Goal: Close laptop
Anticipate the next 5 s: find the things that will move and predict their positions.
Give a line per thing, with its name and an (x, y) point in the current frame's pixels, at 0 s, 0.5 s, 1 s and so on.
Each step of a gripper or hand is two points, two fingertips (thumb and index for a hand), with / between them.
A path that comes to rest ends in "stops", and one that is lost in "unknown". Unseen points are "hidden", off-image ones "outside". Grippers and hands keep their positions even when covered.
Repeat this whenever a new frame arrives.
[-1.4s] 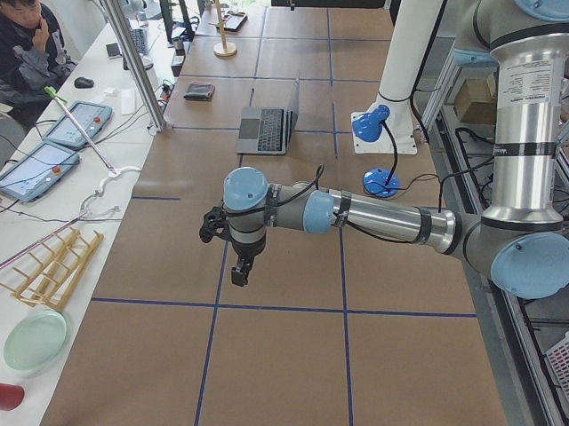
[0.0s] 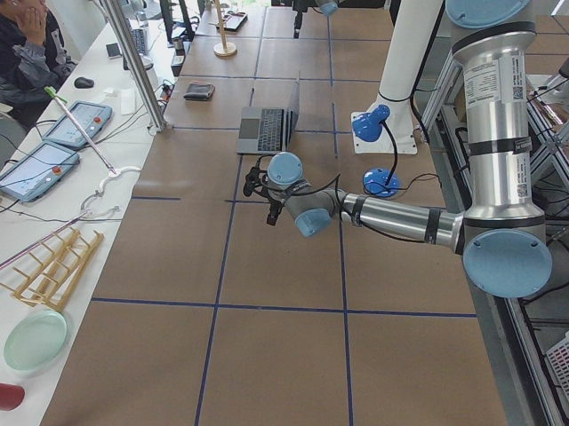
hand on the left: (21, 18)/(29, 8) (32, 30)/(39, 28) (43, 43)/(49, 48) (49, 50)/(54, 59) outside outside outside outside outside outside outside
robot's left gripper: (281, 206)/(289, 183) (297, 178)/(303, 156) (310, 156)/(314, 135) (310, 136)/(311, 130) (308, 127)/(308, 126) (306, 122)/(306, 122) (301, 120)/(301, 120) (300, 120)/(300, 119) (299, 122)/(300, 122) (299, 122)/(299, 122) (294, 120)/(294, 120)
robot's right gripper: (300, 42)/(299, 44) (310, 49)/(308, 53) (316, 62)/(315, 66) (319, 72)/(319, 73) (315, 78)/(315, 78) (314, 80)/(314, 80) (308, 79)/(308, 79) (302, 79)/(302, 79) (296, 79)/(296, 79) (293, 79)/(293, 79) (286, 79)/(286, 79)

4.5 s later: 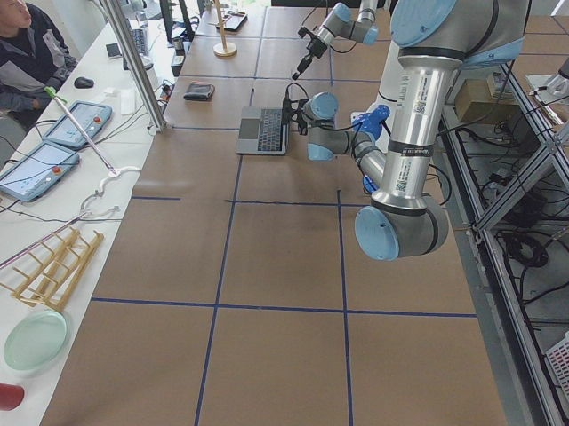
robot's left gripper: (299, 122)/(299, 122) (294, 120)/(294, 120) (286, 120)/(286, 119) (274, 125)/(274, 125) (266, 131)/(266, 130) (258, 142)/(258, 141) (256, 146)/(256, 145) (256, 153)/(255, 137) (266, 157)/(266, 139) (275, 183)/(279, 166) (263, 242)/(275, 221)
robot's right gripper: (293, 79)/(293, 79) (287, 79)/(287, 79) (280, 84)/(280, 84) (273, 86)/(273, 86) (265, 95)/(265, 95) (261, 103)/(261, 103) (261, 106)/(262, 105) (263, 101)/(268, 95) (271, 87)/(274, 77) (277, 56)/(277, 46) (285, 24)/(280, 15)

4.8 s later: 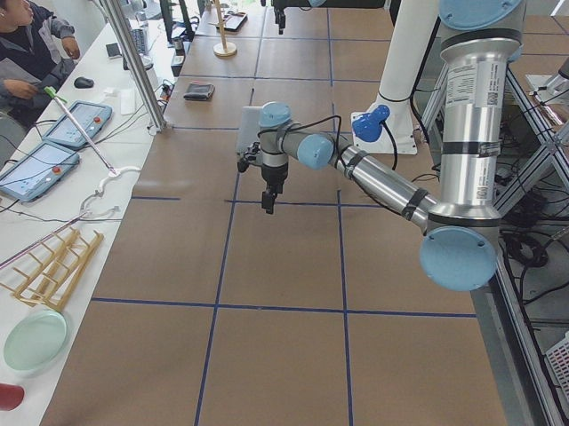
hand on the left: (32, 85)/(38, 91) (49, 39)/(57, 43) (55, 33)/(64, 36) (59, 32)/(68, 34) (61, 32)/(69, 33) (63, 36)/(70, 35) (63, 42)/(70, 41) (61, 53)/(68, 54) (59, 64)/(66, 67) (56, 71)/(63, 76) (53, 67)/(58, 74)
hand on the right: (68, 53)/(75, 59) (55, 59)/(58, 67) (59, 45)/(59, 49) (66, 32)/(62, 30) (68, 32)/(64, 30) (69, 35)/(65, 32) (67, 41)/(63, 38) (62, 49)/(57, 50) (57, 58)/(52, 61) (53, 63)/(48, 69) (53, 62)/(46, 67)
robot's left gripper: (271, 211)/(279, 192) (260, 288)/(272, 261) (280, 325)/(287, 293) stops
robot's right gripper: (280, 37)/(277, 27) (290, 16)/(285, 8) (297, 11)/(293, 4) stops

